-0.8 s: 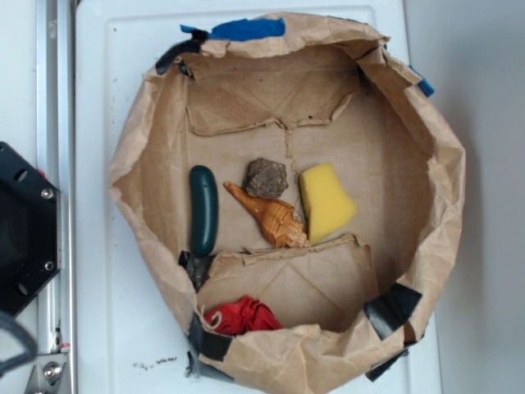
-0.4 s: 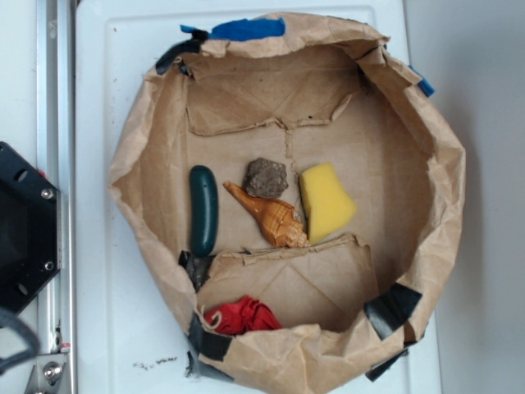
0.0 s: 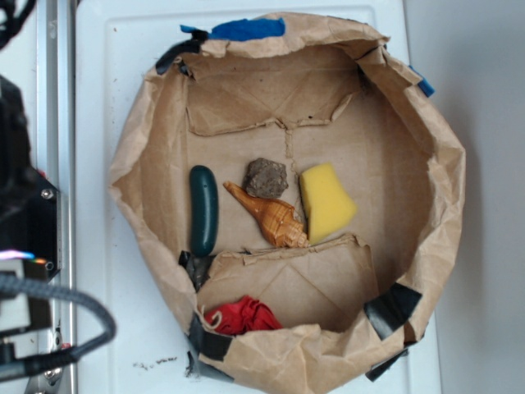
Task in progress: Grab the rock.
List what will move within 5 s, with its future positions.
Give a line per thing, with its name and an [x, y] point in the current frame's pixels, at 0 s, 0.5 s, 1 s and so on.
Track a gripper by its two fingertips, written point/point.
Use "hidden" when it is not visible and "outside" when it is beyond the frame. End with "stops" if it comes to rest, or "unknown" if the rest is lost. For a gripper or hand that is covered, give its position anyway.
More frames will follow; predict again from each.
black robot gripper: outside outside [127, 233]/[149, 167] [168, 229]/[193, 163] [209, 226]/[238, 160] [260, 209]/[293, 152] [279, 201]/[316, 147] [279, 200]/[316, 146] [279, 198]/[317, 145] [274, 181]/[318, 137] [262, 171]/[313, 135]

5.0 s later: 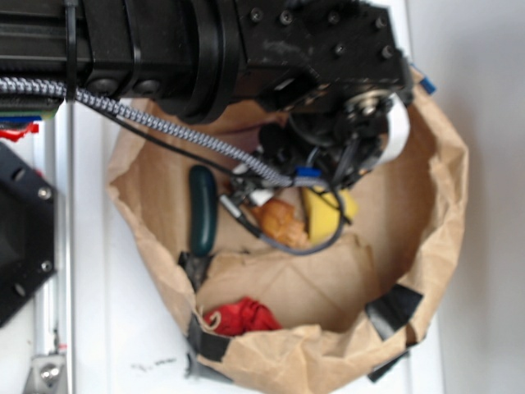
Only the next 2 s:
dark green toy cucumber: [204, 210] [204, 210] [205, 214] [205, 224] [206, 233]
black robot gripper: [262, 171]/[313, 135] [261, 174]/[311, 138] [258, 176]/[307, 140] [250, 176]/[299, 143] [243, 177]/[290, 145]

